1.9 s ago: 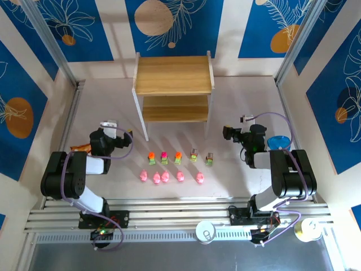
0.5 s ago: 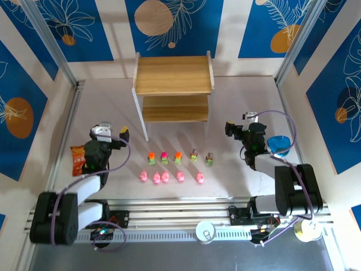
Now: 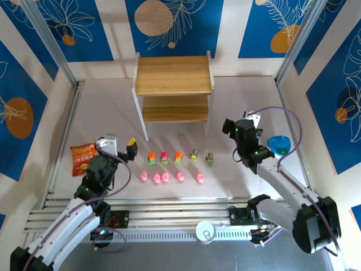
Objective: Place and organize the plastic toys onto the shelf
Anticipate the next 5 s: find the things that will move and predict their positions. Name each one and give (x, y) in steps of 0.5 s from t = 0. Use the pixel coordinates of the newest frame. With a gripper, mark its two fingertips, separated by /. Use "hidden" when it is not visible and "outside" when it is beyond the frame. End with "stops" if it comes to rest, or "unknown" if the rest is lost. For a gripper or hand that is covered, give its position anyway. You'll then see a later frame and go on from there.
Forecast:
robot's left gripper: (111, 136)/(132, 138) (115, 146)/(137, 150) (117, 147)/(139, 150) (118, 147)/(140, 151) (118, 147)/(139, 151) (118, 148)/(139, 151) (118, 148)/(140, 151) (119, 147)/(140, 151) (119, 148)/(140, 151) (122, 147)/(142, 151) (129, 146)/(149, 152)
robot's right gripper: (231, 121)/(252, 127) (213, 153)/(235, 154) (201, 166)/(223, 165) (194, 176)/(211, 175) (193, 179)/(208, 179) (195, 179)/(207, 179) (196, 178)/(206, 179) (196, 178)/(205, 178) (197, 177)/(204, 177) (198, 177)/(204, 177) (196, 168)/(201, 168)

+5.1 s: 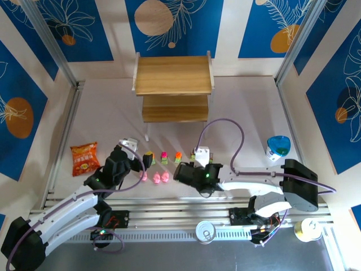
robot's left gripper: (130, 146)/(149, 152) (132, 147)/(151, 154) (133, 147)/(152, 153) (134, 147)/(153, 154) (134, 146)/(153, 153) (134, 146)/(153, 153) (134, 146)/(153, 153) (134, 146)/(153, 153) (134, 146)/(153, 153) (134, 146)/(153, 153) (140, 148)/(158, 157)
robot's right gripper: (196, 163)/(201, 163) (191, 135)/(196, 135) (190, 123)/(195, 123) (193, 119)/(199, 120) (193, 116)/(199, 116) (195, 113)/(200, 114) (195, 112)/(202, 113) (192, 113)/(202, 114) (193, 115)/(204, 116) (189, 130)/(200, 131) (181, 159)/(192, 158)

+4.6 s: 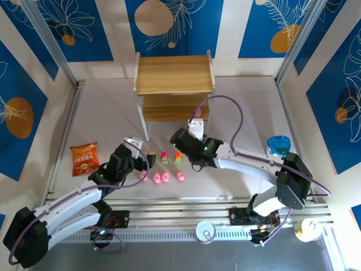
robot's left gripper: (134, 146)/(153, 153) (142, 148)/(160, 158) (136, 151)/(155, 160) (135, 152)/(155, 161) (135, 152)/(155, 161) (135, 152)/(155, 161) (136, 152)/(155, 161) (137, 152)/(156, 161) (139, 152)/(158, 162) (144, 154)/(161, 164) (146, 154)/(163, 165)
robot's right gripper: (188, 136)/(199, 136) (180, 164)/(191, 162) (180, 175)/(191, 173) (177, 177)/(187, 176) (177, 177)/(186, 175) (178, 177)/(186, 176) (179, 177)/(185, 176) (181, 176)/(187, 175) (185, 164)/(191, 163) (185, 143)/(192, 143) (185, 125)/(192, 125)

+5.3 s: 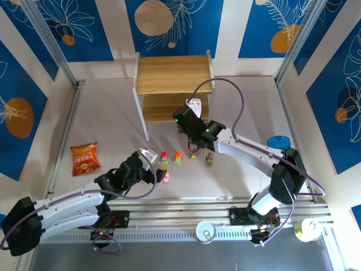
robot's left gripper: (147, 155)/(164, 167) (148, 154)/(165, 166) (148, 154)/(165, 166) (148, 154)/(165, 166) (148, 154)/(165, 166) (147, 154)/(164, 166) (142, 149)/(160, 160) (132, 148)/(152, 155) (128, 148)/(149, 154) stops
robot's right gripper: (185, 118)/(192, 118) (184, 114)/(190, 114) (185, 113)/(191, 113) (184, 112)/(192, 113) (184, 114)/(192, 114) (186, 118)/(194, 118) (183, 127)/(192, 127) (176, 151)/(185, 150) (170, 172)/(179, 169) (165, 180)/(174, 177) (163, 182)/(173, 180)

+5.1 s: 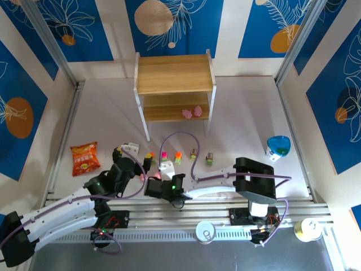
robot's left gripper: (126, 148)/(147, 154) (126, 148)/(147, 154) (126, 148)/(147, 154) (126, 148)/(147, 154) (127, 148)/(148, 154) (127, 148)/(148, 154) (127, 148)/(148, 154) (127, 148)/(148, 154) (132, 149)/(152, 157) (140, 151)/(159, 161) (141, 151)/(159, 161)
robot's right gripper: (163, 182)/(172, 179) (163, 181)/(173, 179) (168, 178)/(178, 176) (170, 178)/(180, 175) (167, 176)/(177, 174) (168, 174)/(177, 173) (169, 174)/(177, 172) (172, 172)/(176, 172) (179, 167)/(183, 166) (179, 144)/(183, 143) (172, 124)/(176, 124)

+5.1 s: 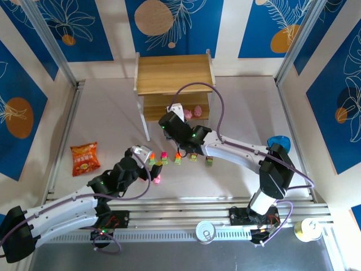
robot's left gripper: (141, 151)/(159, 161) (140, 150)/(159, 160) (140, 150)/(158, 160) (140, 150)/(158, 160) (140, 150)/(158, 160) (140, 150)/(158, 160) (140, 150)/(158, 160) (134, 148)/(154, 157) (128, 149)/(149, 156) (122, 149)/(143, 153) (124, 150)/(144, 154)
robot's right gripper: (171, 123)/(175, 123) (172, 116)/(176, 115) (174, 114)/(179, 114) (174, 113)/(179, 112) (174, 114)/(180, 112) (173, 114)/(180, 112) (172, 115)/(182, 113) (173, 130)/(182, 127) (170, 158)/(179, 155) (164, 176)/(173, 173) (155, 181)/(164, 178)

